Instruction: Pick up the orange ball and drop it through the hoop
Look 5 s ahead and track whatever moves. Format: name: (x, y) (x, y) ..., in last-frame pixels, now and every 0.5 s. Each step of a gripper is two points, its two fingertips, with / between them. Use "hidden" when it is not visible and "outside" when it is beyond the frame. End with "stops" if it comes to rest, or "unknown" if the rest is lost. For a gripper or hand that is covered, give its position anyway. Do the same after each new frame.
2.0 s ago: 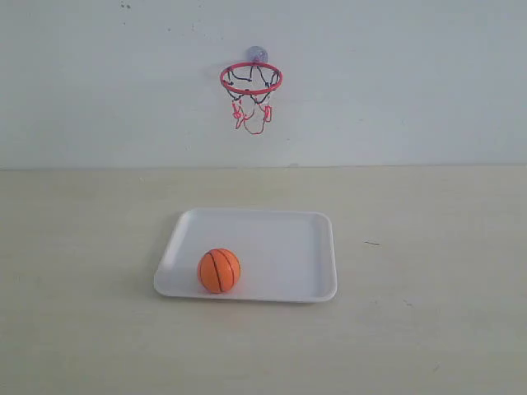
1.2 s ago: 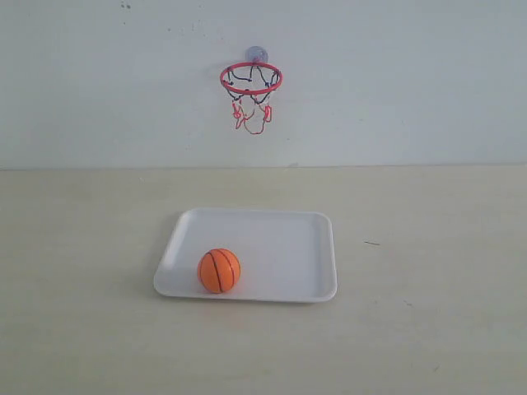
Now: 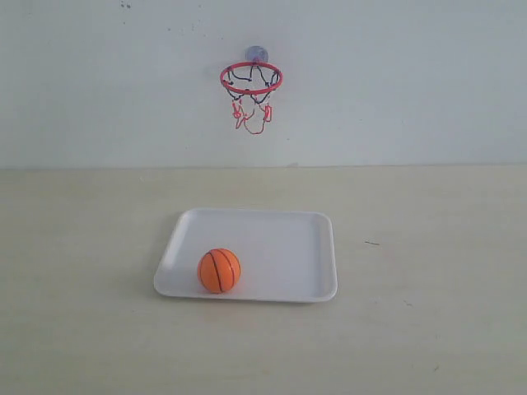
small orange basketball: (219, 271) (219, 271) (219, 271) (219, 271) (219, 271) (219, 271) (221, 271) (219, 256) (258, 203) (374, 128) (313, 92)
robot's right gripper: outside outside outside (312, 252)/(312, 252) (184, 253)/(243, 236) (189, 258)/(246, 242) (196, 269)/(247, 255) (205, 270)/(238, 262) (201, 195)/(233, 176) (355, 122)/(387, 111) (302, 69)/(323, 69)

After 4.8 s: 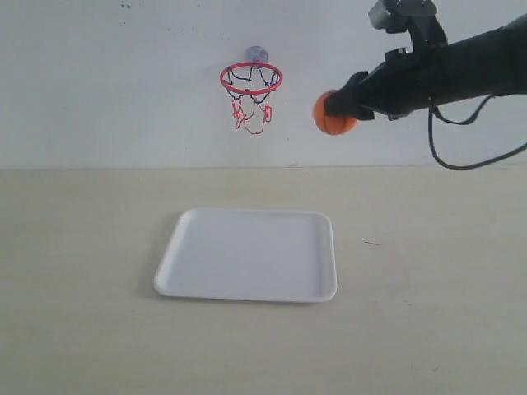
small orange basketball: (334, 113) (280, 60) (255, 53) (258, 61) (262, 60) (212, 159) (161, 174) (117, 172) (76, 177) (34, 181) (7, 179)
robot's right gripper: (326, 107)/(351, 101) (279, 22)/(298, 18) (249, 51)/(270, 45) (248, 58)/(271, 53) (255, 54)/(282, 54) (282, 31)/(283, 31) (379, 131)/(379, 132) (417, 218)/(417, 218) (429, 239)/(430, 239) (466, 128)/(467, 128) outside

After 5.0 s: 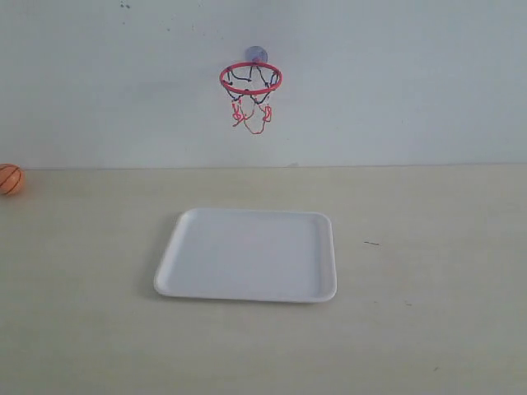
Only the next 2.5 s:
small orange basketball: (7, 179) (16, 173) (35, 168) (38, 167) (41, 166) (44, 165)

